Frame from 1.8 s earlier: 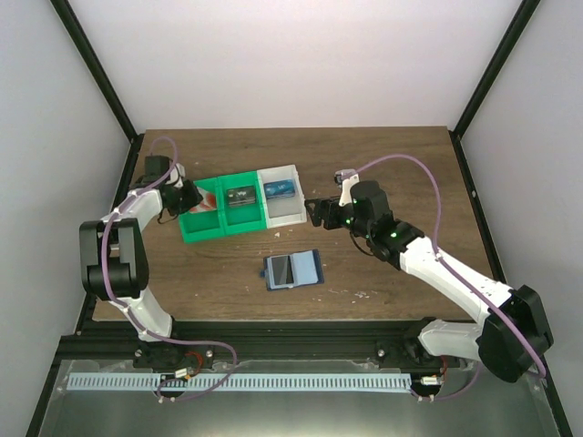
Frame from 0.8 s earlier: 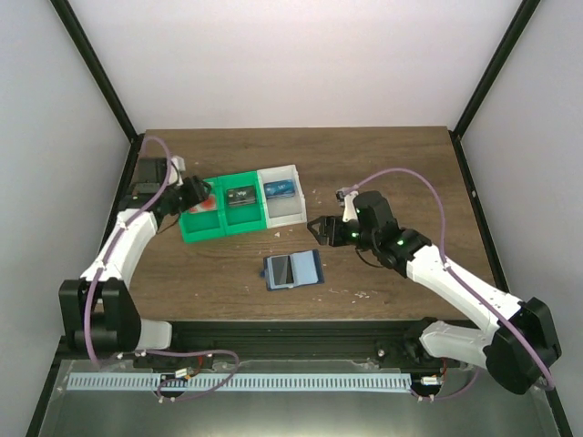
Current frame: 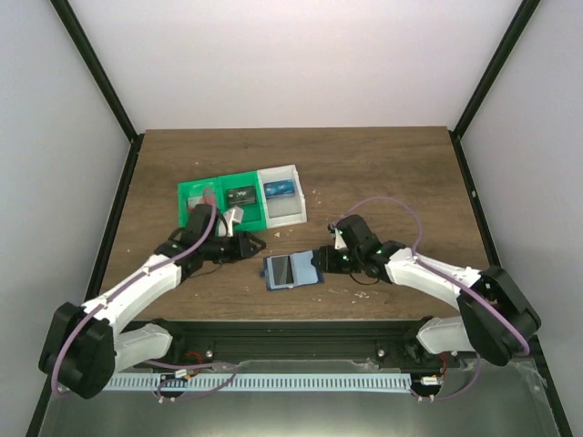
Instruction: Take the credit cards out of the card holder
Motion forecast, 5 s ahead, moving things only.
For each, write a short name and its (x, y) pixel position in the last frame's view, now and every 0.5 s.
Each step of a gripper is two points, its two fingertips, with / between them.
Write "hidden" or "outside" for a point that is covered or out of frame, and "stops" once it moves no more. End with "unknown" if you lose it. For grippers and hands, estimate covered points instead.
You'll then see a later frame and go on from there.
robot's left gripper: (258, 247)/(265, 245) (266, 265)/(272, 263) (265, 274)/(269, 272) (265, 273)/(269, 271) (266, 273)/(269, 271) (266, 273)/(269, 271) (267, 266)/(271, 265) (273, 267)/(274, 267) (271, 274)/(272, 274) (271, 273)/(272, 272) (273, 270)/(274, 269)
robot's right gripper: (312, 262)/(323, 263) (309, 268)/(319, 269) (305, 269)/(310, 269) (299, 267)/(305, 267) (293, 267)/(294, 267) (298, 268)/(302, 269) (305, 257)/(313, 258) (291, 263)/(297, 264) (292, 274)/(297, 275) stops

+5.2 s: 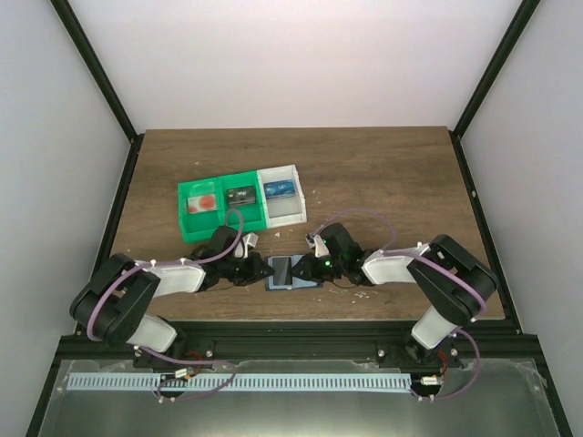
black card: (282, 271) (282, 271) (283, 271) (283, 271) (283, 271) (283, 271) (285, 271) (284, 270) (283, 270) (283, 270) (295, 266)
robot's right gripper: (290, 273)/(295, 274) (290, 274)/(293, 275) (290, 273)/(294, 274) (289, 272)/(293, 273) (289, 273)/(293, 274) (291, 273)/(291, 273) (294, 271)/(294, 271) (292, 270)/(293, 270) (290, 271)/(293, 272) (291, 272)/(291, 272) (303, 268)/(303, 268)

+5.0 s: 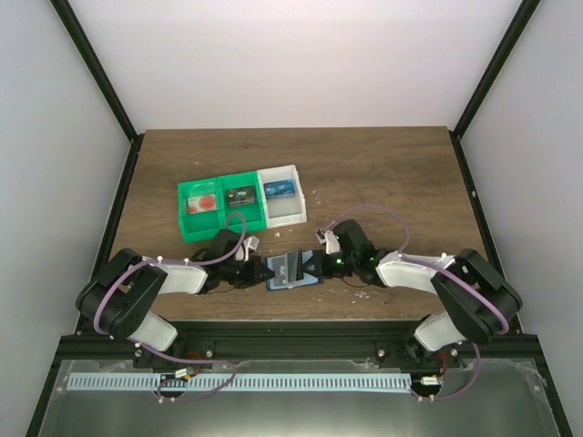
black card: (294, 266) (308, 263) (309, 244) (300, 228) (290, 223) (286, 229) (283, 229) (283, 230) (279, 224) (244, 192) (238, 190)
robot's left gripper: (274, 274)/(274, 274) (273, 274)/(273, 274) (270, 269)/(275, 266) (273, 232)/(279, 235) (273, 234)/(280, 246) (272, 231)/(278, 245) (273, 234)/(278, 247) (271, 238)/(271, 238) (271, 233)/(271, 233) (236, 200)/(236, 200) (235, 193)/(235, 193)
robot's right gripper: (302, 268)/(303, 268) (314, 266)/(314, 266) (316, 248)/(316, 248) (308, 228)/(308, 228) (298, 224)/(298, 224) (295, 230)/(295, 230) (293, 229)/(293, 230) (292, 232)/(292, 232) (292, 224)/(299, 246) (296, 220)/(305, 240) (298, 226)/(308, 243)

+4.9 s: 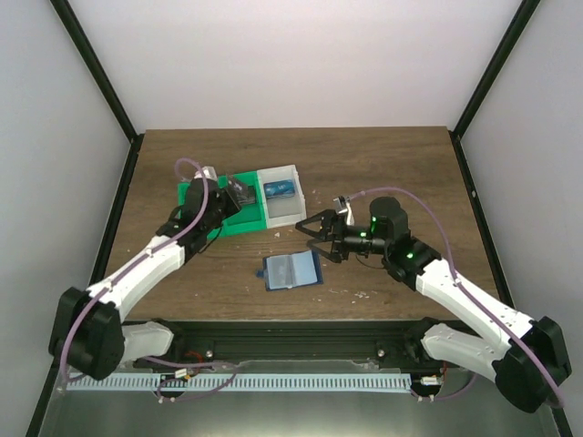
robot's left gripper: (234, 192)/(234, 192) (234, 194)/(234, 194) (240, 191)/(240, 191) (243, 191)/(243, 191) (241, 190)/(248, 186) (235, 185)/(245, 180) (228, 187)/(251, 178) (240, 222)/(259, 219) (269, 255)/(279, 253) (266, 268)/(274, 265) (262, 269)/(268, 266)
robot's right gripper: (297, 225)/(308, 243) (299, 232)/(311, 246) (297, 231)/(310, 242) (298, 228)/(313, 238) (298, 229)/(314, 238) (300, 229)/(316, 238) (303, 234)/(323, 242) (303, 244)/(320, 249) (299, 258)/(308, 261) (287, 270)/(296, 272) (283, 270)/(291, 271)

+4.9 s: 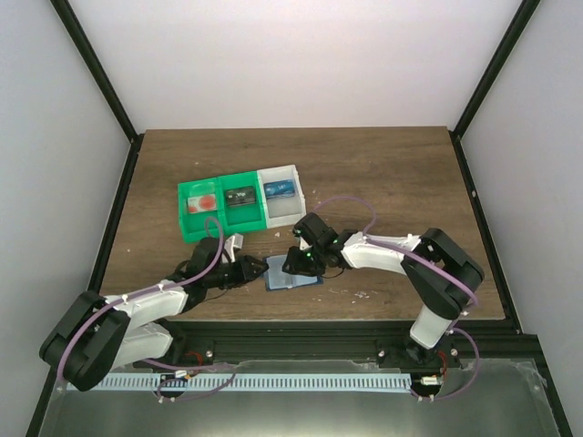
robot's left gripper: (263, 269)/(268, 266) (262, 271)/(267, 268) (263, 265)/(271, 260) (265, 267)/(275, 260) (265, 268)/(276, 261) (266, 269)/(276, 261) (266, 269)/(276, 261) (268, 267)/(278, 260) (268, 267)/(278, 260) (269, 267)/(279, 260) (274, 268)/(283, 261)
robot's right gripper: (283, 270)/(291, 271) (285, 271)/(292, 271) (288, 272)/(289, 272) (285, 274)/(286, 274) (285, 274)/(286, 274) (285, 274)/(286, 274) (285, 274)/(285, 274) (285, 275)/(285, 275) (283, 280)/(285, 280) (283, 274)/(287, 274) (292, 274)/(299, 274)

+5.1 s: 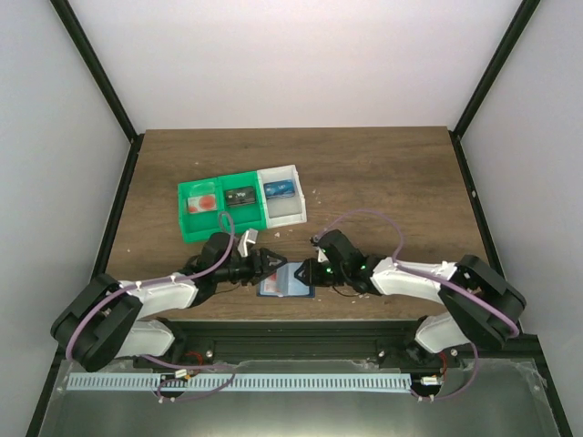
robot's left gripper: (278, 268)/(287, 260) (288, 268)/(297, 261) (279, 266)/(289, 259) (272, 274)/(281, 268) (275, 278)/(282, 273) (280, 279)/(286, 276) stops

